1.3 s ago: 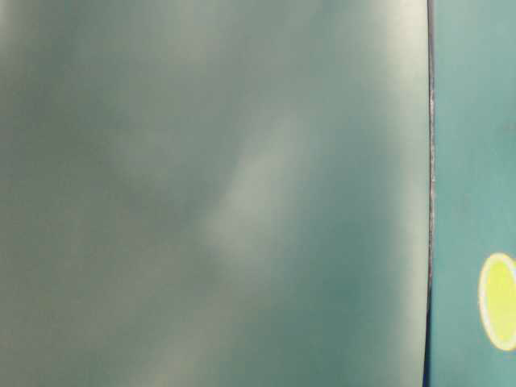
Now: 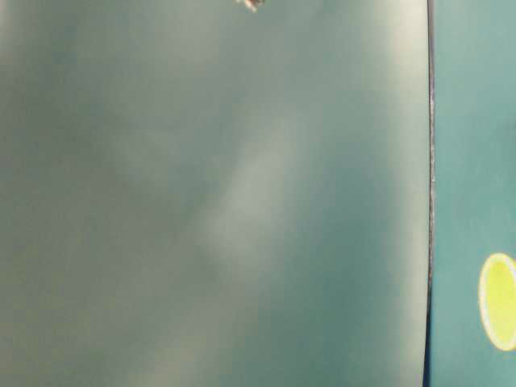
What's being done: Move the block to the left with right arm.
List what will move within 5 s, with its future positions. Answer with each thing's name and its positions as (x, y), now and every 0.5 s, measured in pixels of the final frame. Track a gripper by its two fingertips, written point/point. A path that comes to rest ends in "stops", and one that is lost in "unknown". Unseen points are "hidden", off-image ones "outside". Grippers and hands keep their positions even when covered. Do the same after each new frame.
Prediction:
orange block: hidden hidden hidden hidden hidden hidden hidden hidden (414, 180) (353, 271) (320, 349)
robot's right gripper: outside/(226, 6) (272, 50)/(275, 68) (437, 121)/(403, 124) (510, 126)/(461, 128) outside/(503, 138) outside/(511, 144) (488, 160)/(455, 157) (430, 155)/(405, 152) (370, 194)/(351, 188) (301, 293)/(292, 272) (257, 376)/(255, 343)

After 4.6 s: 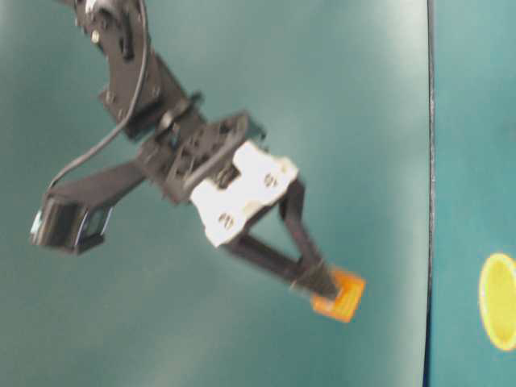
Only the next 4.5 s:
orange block: (338, 294) (314, 362) (300, 384) hidden hidden hidden hidden hidden hidden hidden
robot's right gripper: (283, 319)/(277, 295) outside/(252, 357) outside outside outside stops

